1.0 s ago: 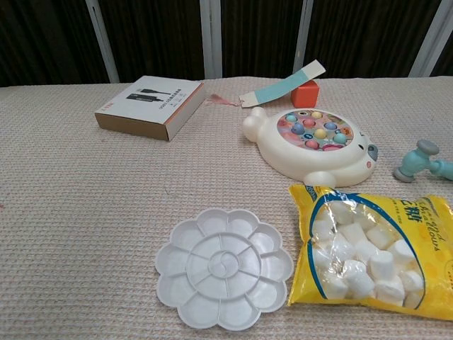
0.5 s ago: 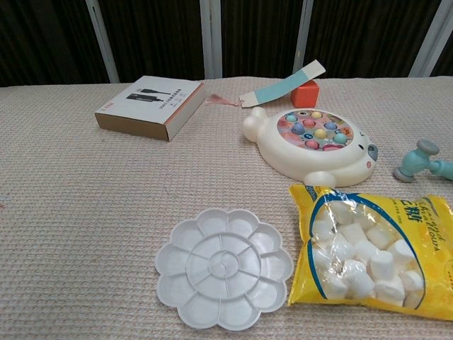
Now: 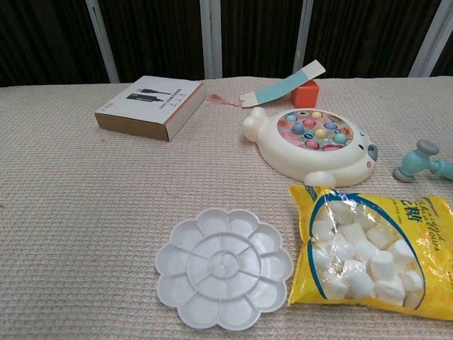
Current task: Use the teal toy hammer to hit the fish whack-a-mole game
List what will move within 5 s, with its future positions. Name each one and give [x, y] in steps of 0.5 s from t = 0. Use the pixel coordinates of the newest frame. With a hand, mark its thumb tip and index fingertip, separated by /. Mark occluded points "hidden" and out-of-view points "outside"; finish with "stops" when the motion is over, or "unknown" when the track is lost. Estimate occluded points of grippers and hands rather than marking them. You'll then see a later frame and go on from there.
teal toy hammer: [435, 165] [435, 165] [435, 165] [435, 165] [435, 165] [435, 165] [435, 165] [434, 166] [431, 166] [414, 142] [368, 106]
five-fingered robot hand: outside outside [452, 162]/[443, 146] [452, 168]/[438, 151] [444, 169]/[427, 147] [425, 169]/[409, 152] [424, 169]/[413, 155] [422, 172]/[419, 158] [420, 173]/[421, 157] [406, 149]/[404, 132] [360, 113]/[355, 95]

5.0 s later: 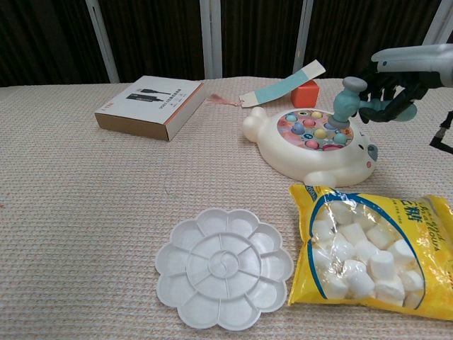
teal toy hammer: [368, 106] [363, 111] [363, 120] [367, 108] [366, 119] [399, 107] [429, 138] [443, 151] [449, 161] [450, 165] [450, 165]
five-fingered robot hand: [360, 113]/[355, 95] [355, 117]/[349, 101] [355, 125]/[348, 108] [358, 114]/[352, 98] [357, 125]/[350, 107] [389, 113]/[384, 96] [420, 144]/[414, 127] [433, 157]/[429, 140] [441, 165]/[437, 147] [446, 172]/[430, 152] [451, 175]/[416, 134]

